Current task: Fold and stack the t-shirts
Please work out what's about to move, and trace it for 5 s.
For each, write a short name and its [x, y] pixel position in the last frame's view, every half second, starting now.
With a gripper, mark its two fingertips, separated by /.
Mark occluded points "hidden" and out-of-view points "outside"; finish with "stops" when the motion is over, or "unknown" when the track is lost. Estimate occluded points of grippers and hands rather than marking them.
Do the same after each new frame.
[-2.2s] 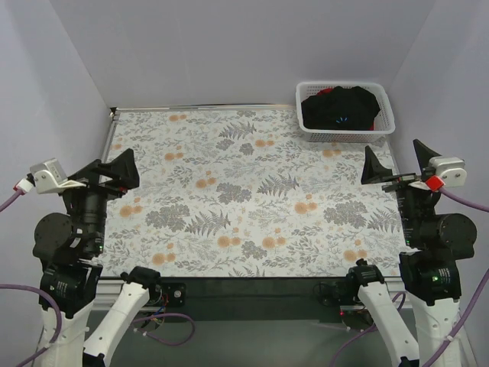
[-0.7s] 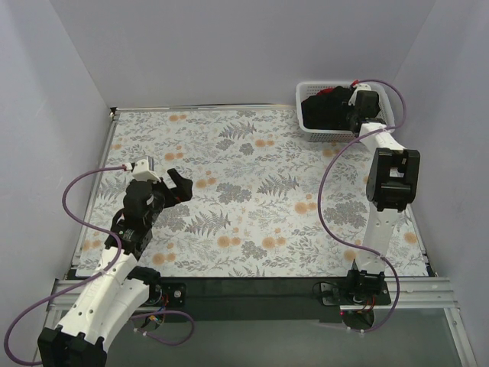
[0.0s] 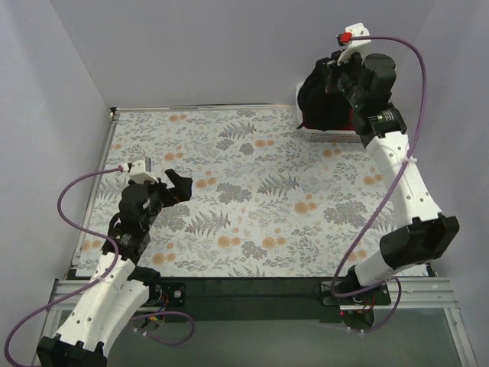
black t-shirt: [329, 95] [235, 134] [228, 193] [227, 204] [227, 204] [221, 196] [211, 183] [220, 171] [229, 158] [234, 154] [225, 171]
robot's left gripper: [166, 184]/[191, 178] [166, 183]/[191, 178] [182, 188]/[206, 185] [265, 211]/[285, 222] [280, 215]/[296, 226] [282, 212]/[285, 213] [208, 104]/[212, 103] [205, 121]/[208, 121] [171, 121]/[174, 120] [133, 112]/[136, 110] [152, 177]/[155, 176]
robot's right gripper: [324, 66]/[325, 65] [274, 61]/[275, 60] [302, 169]/[320, 168] [325, 181]/[346, 183] [330, 194]/[350, 199] [319, 197]/[338, 199] [275, 202]/[289, 198] [237, 206]/[246, 203] [258, 193]/[259, 193] [298, 105]/[303, 104] [285, 166]/[295, 163]

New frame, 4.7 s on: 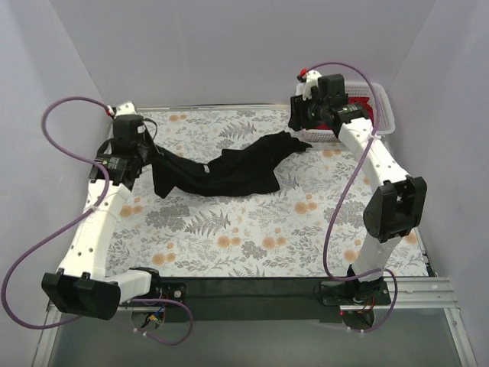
black t-shirt: [228, 168] [223, 173] [223, 173] [230, 177] [236, 181] [241, 184] [241, 184] [241, 185] [238, 177] [233, 165] [226, 148]
robot's left gripper: [151, 151]/[154, 150] [149, 172]/[151, 171] [152, 170]/[154, 168] [138, 162]/[140, 160] [151, 198]/[152, 195] [153, 199]/[155, 196] [153, 198]/[154, 196] [153, 197]/[155, 195] [153, 198]/[155, 196] [153, 198]/[155, 196] [116, 111]/[117, 108]
robot's right gripper: [289, 124]/[300, 120] [275, 176]/[284, 172] [268, 183]/[277, 181] [277, 170]/[277, 169] [301, 233]/[311, 231] [295, 206]/[307, 203] [298, 210]/[307, 207] [294, 210]/[300, 207] [291, 208]/[297, 205] [294, 209]/[295, 208] [309, 110]/[310, 109]

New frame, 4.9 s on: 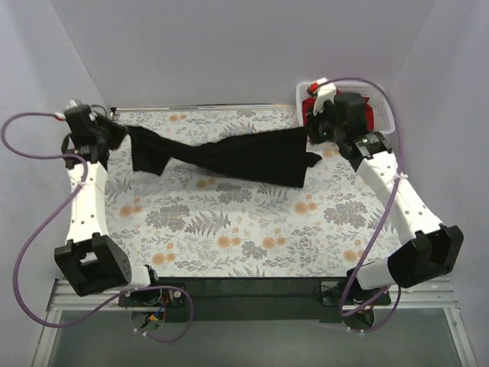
black t-shirt: [229, 154] [214, 122] [207, 137] [205, 177] [206, 188] stops
robot's left gripper: [127, 130]/[128, 127] [68, 39]/[70, 36] [26, 35]/[30, 32] [119, 101]/[120, 99] [150, 133]/[151, 131] [151, 126]/[152, 123] [147, 128]/[148, 126] [149, 140]/[155, 129] [164, 153]/[179, 148] [155, 155]/[167, 151] [164, 157]/[173, 154]
robot's right gripper: [304, 128]/[305, 128] [348, 67]/[350, 66] [384, 79]/[386, 78] [307, 99]/[308, 98] [296, 125]/[296, 124] [296, 115]/[297, 114] [295, 116]/[296, 116] [294, 119]/[295, 118] [293, 121]/[294, 120] stops

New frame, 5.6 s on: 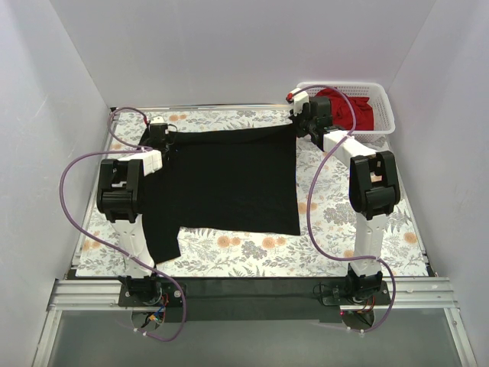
robot's left gripper: [166, 154]/[168, 154] [152, 131]/[154, 130] [153, 148]/[154, 146] [146, 145]/[147, 142] [152, 170]/[153, 168] [149, 176]/[150, 174] [146, 173]/[147, 171] [144, 183]/[147, 179] [130, 161]/[142, 146] [138, 153]/[151, 142] [139, 152]/[147, 143]
robot's right gripper: [294, 125]/[295, 125] [296, 124]/[297, 123] [299, 130]/[300, 130] [300, 136]/[301, 135] [298, 150]/[299, 150] [297, 164]/[298, 163] [296, 165]/[298, 164] [289, 170]/[295, 168] [287, 153]/[297, 151] [285, 144]/[294, 144] [282, 147]/[290, 147]

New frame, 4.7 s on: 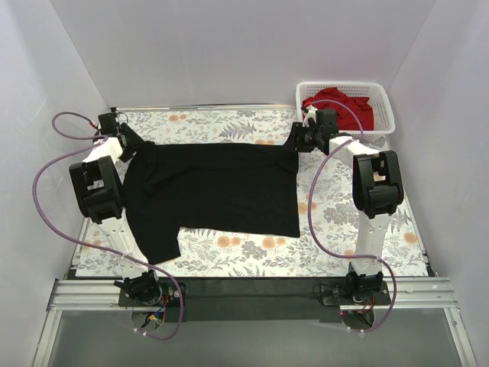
robot's left gripper: [134, 155]/[143, 145] [142, 149]/[148, 143] [143, 145]/[144, 143] [134, 152]/[142, 143] [148, 139]/[161, 135] [149, 145]/[158, 143] [143, 144]/[146, 143] [131, 149]/[133, 148] [128, 136]/[130, 135] [127, 143]/[128, 141] [119, 126]/[120, 124]
robot's right gripper: [283, 147]/[291, 148] [282, 147]/[290, 147] [282, 149]/[288, 149] [282, 148]/[288, 148] [282, 148]/[288, 148] [279, 149]/[286, 149] [276, 155]/[282, 155] [279, 155]/[285, 156] [282, 156]/[287, 156] stops

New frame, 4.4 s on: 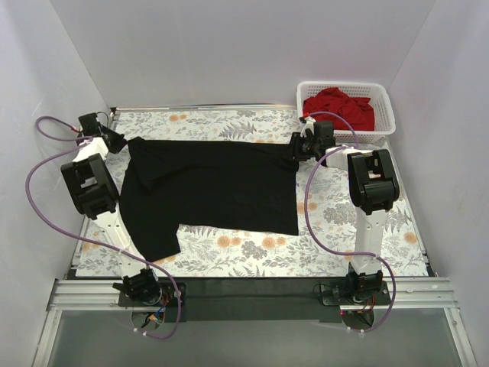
black t-shirt: [206, 190] [207, 190] [208, 190] [211, 190] [211, 190] [215, 191] [226, 194] [232, 196] stops
robot's left gripper: [126, 143]/[127, 141] [119, 125]/[120, 123] [130, 142]/[131, 140] [127, 150]/[129, 148] [125, 145]/[137, 132] [131, 184]/[143, 169] [128, 195]/[142, 178] [159, 188]/[174, 173] [180, 187]/[190, 178] [183, 151]/[185, 150] [183, 132]/[185, 130]
robot's right gripper: [283, 156]/[288, 156] [284, 156]/[290, 156] [285, 156]/[291, 156] [289, 155]/[296, 155] [295, 153]/[303, 153] [288, 178]/[296, 179] [305, 191]/[314, 194] [296, 190]/[310, 191] [288, 193]/[303, 192] [291, 190]/[306, 188] [292, 163]/[307, 157]

